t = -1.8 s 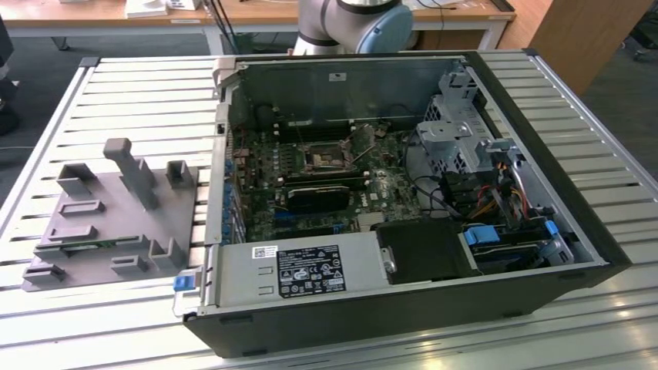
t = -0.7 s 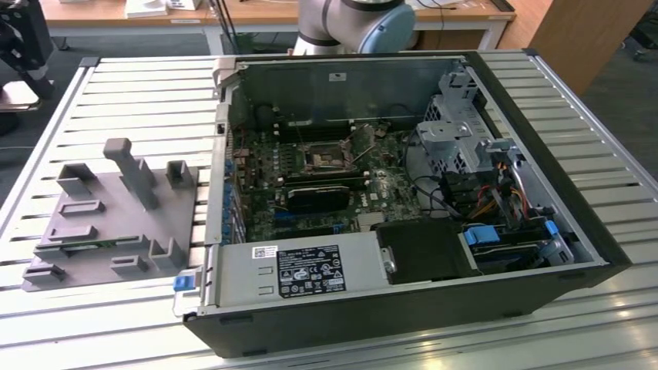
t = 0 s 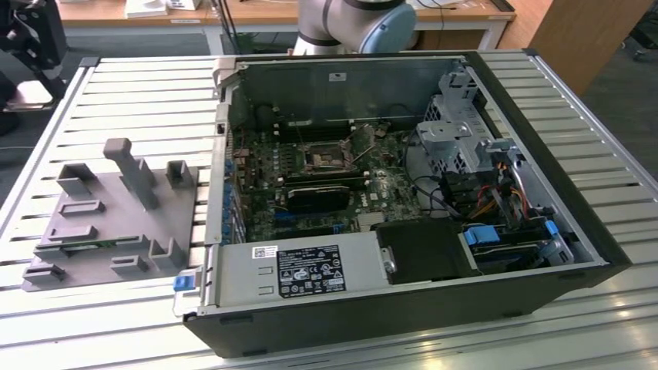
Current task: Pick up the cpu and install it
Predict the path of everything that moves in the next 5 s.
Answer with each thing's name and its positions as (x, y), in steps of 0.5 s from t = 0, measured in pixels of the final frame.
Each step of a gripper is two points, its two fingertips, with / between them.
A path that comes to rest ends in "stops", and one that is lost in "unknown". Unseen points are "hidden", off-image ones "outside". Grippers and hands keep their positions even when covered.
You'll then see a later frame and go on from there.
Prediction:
square silver CPU chip: (31, 96) (39, 95) (46, 95) (51, 95) (55, 95) (59, 95) (63, 94) (66, 94) (70, 94) (74, 93) (80, 92)
gripper: (67, 116)/(25, 119) (74, 116)/(33, 119) (81, 115)/(39, 118) (86, 115)/(44, 118) (90, 115)/(49, 118) (93, 114)/(52, 117) (96, 114)/(55, 117) (100, 114)/(59, 117) (103, 114)/(62, 117) (107, 113)/(66, 116) (114, 113)/(73, 116)

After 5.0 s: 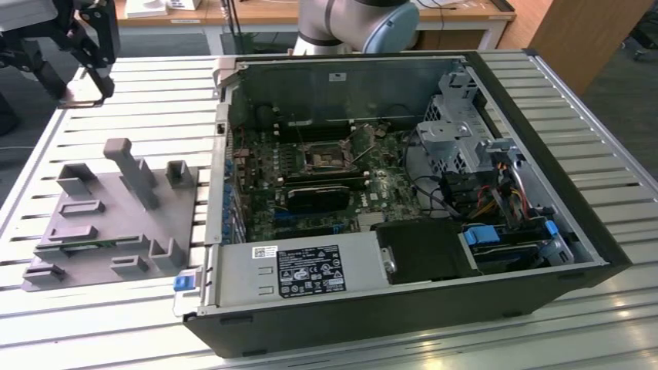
square silver CPU chip: (80, 92) (89, 92) (99, 91) (110, 91) (122, 90) (135, 89) (150, 87) (164, 87) (178, 86) (192, 85) (206, 85)
gripper: (114, 113)/(73, 116) (122, 113)/(81, 116) (130, 112)/(90, 115) (140, 112)/(100, 115) (150, 111)/(111, 113) (166, 108)/(127, 110) (179, 106)/(141, 109) (196, 105)/(158, 108) (209, 104)/(172, 107) (220, 103)/(182, 106) (231, 102)/(195, 105)

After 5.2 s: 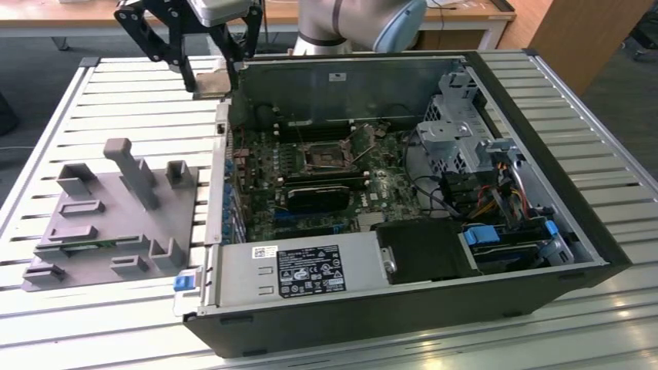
square silver CPU chip: (212, 84) (228, 83) (246, 81) (262, 79) (278, 77) (293, 76) (309, 75) (323, 74) (331, 74) (339, 73) (347, 73)
gripper: (236, 102)/(200, 105) (251, 100)/(215, 103) (266, 98)/(231, 100) (280, 94)/(246, 97) (294, 92)/(261, 94) (311, 91)/(278, 93) (327, 90)/(294, 92) (342, 89)/(310, 91) (355, 88)/(324, 90) stops

